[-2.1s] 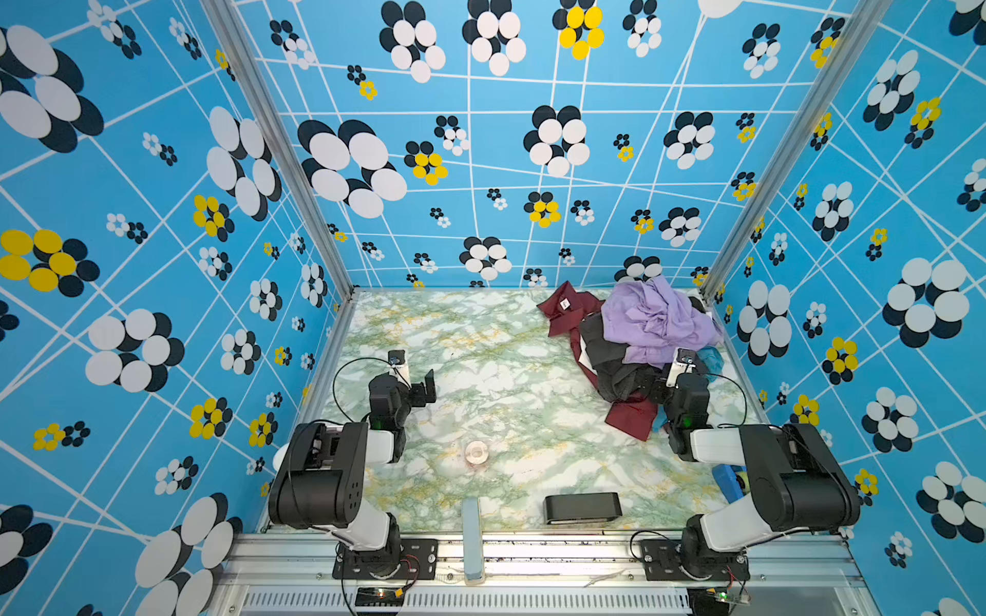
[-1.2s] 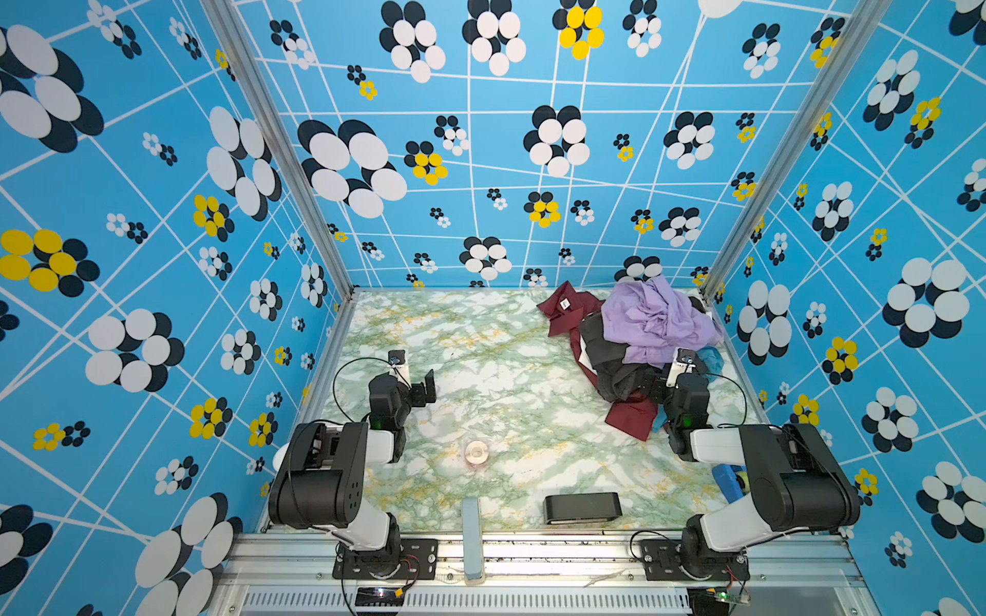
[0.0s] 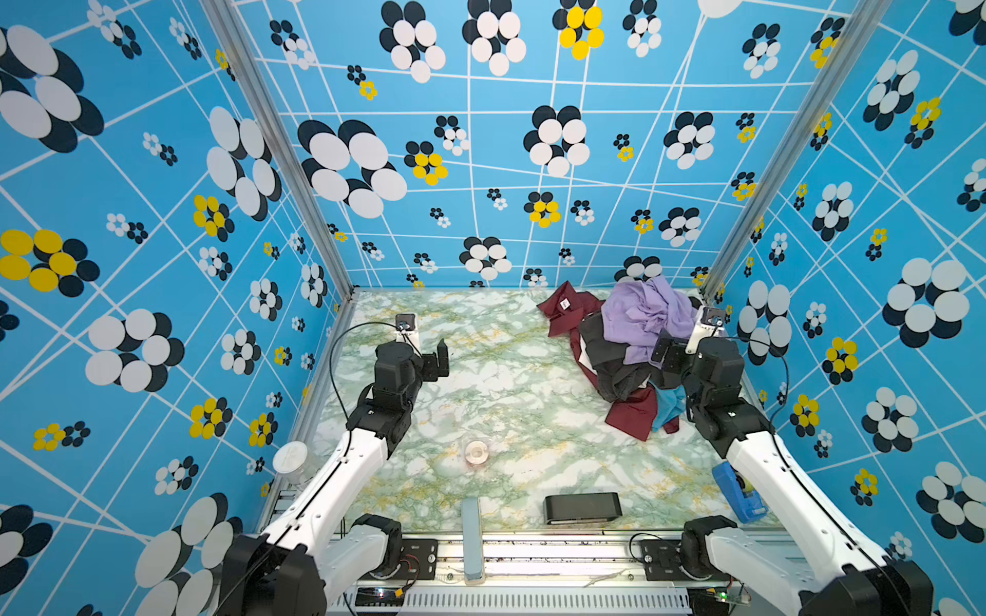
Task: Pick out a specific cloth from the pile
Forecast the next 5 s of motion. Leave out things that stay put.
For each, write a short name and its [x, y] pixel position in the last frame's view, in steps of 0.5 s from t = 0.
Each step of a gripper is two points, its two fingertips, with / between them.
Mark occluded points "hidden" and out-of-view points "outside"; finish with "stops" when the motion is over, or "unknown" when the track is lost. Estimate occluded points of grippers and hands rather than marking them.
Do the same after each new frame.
robot's left gripper: [400, 339]/[441, 340] [408, 356]/[450, 354] [442, 362]/[479, 364] [444, 362]/[481, 365] [444, 362]/[481, 365] [443, 360]/[480, 362] [441, 361]/[479, 363] [439, 361]/[476, 362] stops
robot's right gripper: [663, 331]/[708, 339] [633, 337]/[667, 340] [614, 327]/[644, 328] [620, 327]/[641, 326] [644, 329]/[644, 329] [673, 327]/[673, 327] [666, 341]/[689, 343] [639, 320]/[678, 322] [602, 358]/[633, 360] [588, 364]/[614, 369] [587, 357]/[609, 363]

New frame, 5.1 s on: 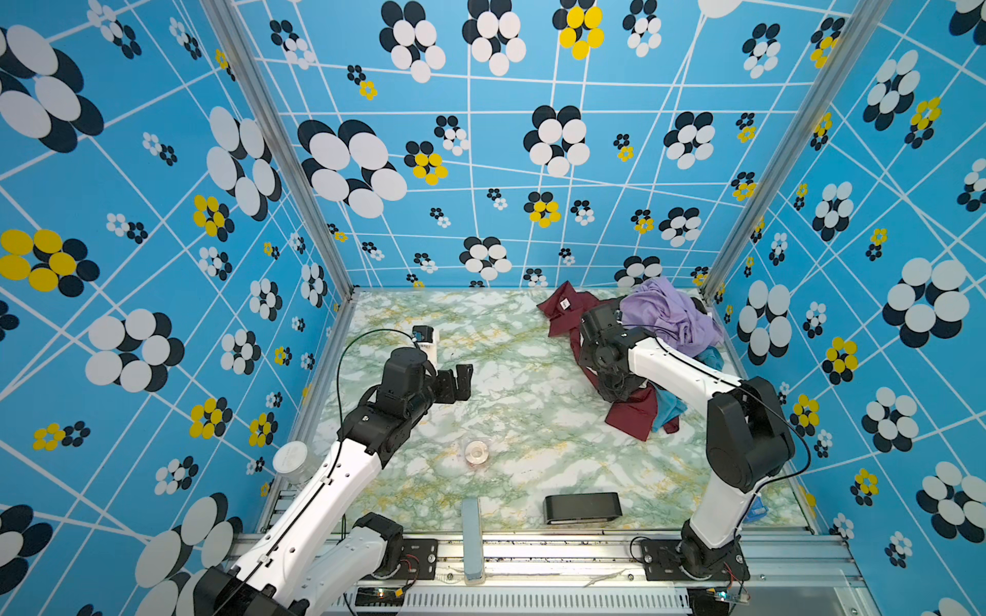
dark grey cloth: [626, 353] [626, 353] [626, 349] [626, 338] [617, 325] [596, 322] [586, 303] [611, 290] [623, 318] [627, 340] [626, 341]
lilac shirt: [667, 320] [667, 320] [668, 323] [670, 330] [666, 342] [659, 348] [655, 378] [651, 436] stops
robot's right gripper: [586, 357]/[608, 364] [591, 354]/[600, 357] [607, 337]/[608, 337] [620, 295]/[621, 295] [618, 267]/[619, 267] [616, 249]/[617, 249] [623, 183]/[624, 183] [646, 141]/[647, 141] [637, 251]/[638, 251] [654, 299]/[672, 301] [649, 299]/[685, 306]

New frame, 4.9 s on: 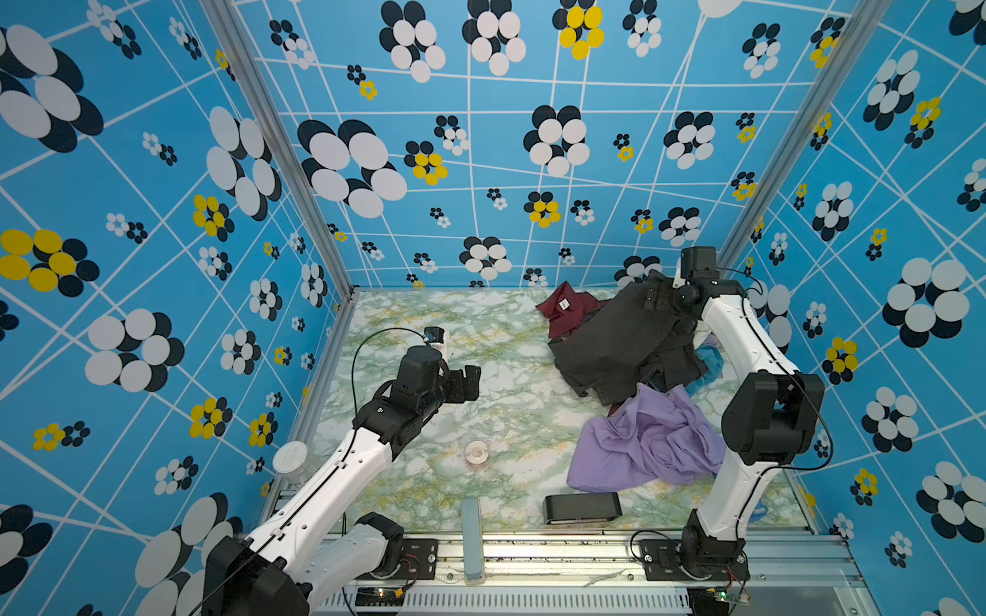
dark grey cloth: [627, 340] [622, 343] [622, 344] [629, 332] [642, 303] [579, 267] [497, 288] [475, 346] [479, 357] stops
robot's left gripper: [445, 368]/[481, 368] [454, 361]/[489, 361] [454, 362]/[490, 363] [445, 362]/[482, 363] [435, 365]/[473, 366] [422, 366]/[462, 368] [404, 376]/[445, 377] [394, 384]/[435, 384] [392, 384]/[434, 384] [393, 386]/[435, 385] [404, 383]/[445, 384]
robot's right gripper: [649, 299]/[687, 306] [633, 303]/[666, 310] [645, 317]/[646, 317] [667, 274]/[669, 275] [678, 218]/[679, 219] [604, 136]/[605, 137] [485, 177]/[485, 178] [408, 312]/[409, 313] [409, 336]/[429, 348] [469, 323]/[499, 326] [569, 347]/[601, 353]

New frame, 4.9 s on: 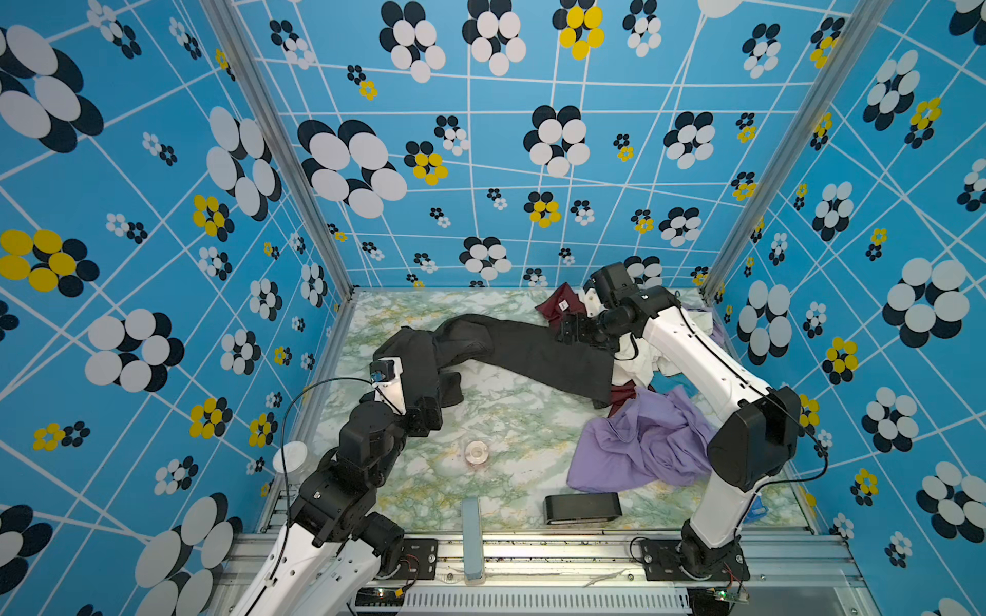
dark grey cloth: [484, 359] [484, 359] [483, 359] [478, 358] [465, 355] [431, 367] [430, 371] [437, 367] [445, 371] stops
robot's left gripper: [399, 384]/[440, 385] [410, 382]/[450, 383] [414, 381]/[453, 382] [414, 380]/[454, 381] [413, 380]/[452, 381] [401, 382]/[442, 382] [399, 382]/[441, 382] [399, 381]/[443, 381] [387, 380]/[429, 377] stops
robot's right gripper: [555, 340]/[587, 345] [574, 359]/[606, 362] [584, 369]/[615, 374] [587, 372]/[588, 372] [547, 322]/[547, 322] [439, 338]/[440, 338] [421, 364]/[444, 367] [478, 341]/[510, 334] [637, 343]/[678, 349] [652, 366]/[690, 375] [658, 349]/[697, 358]

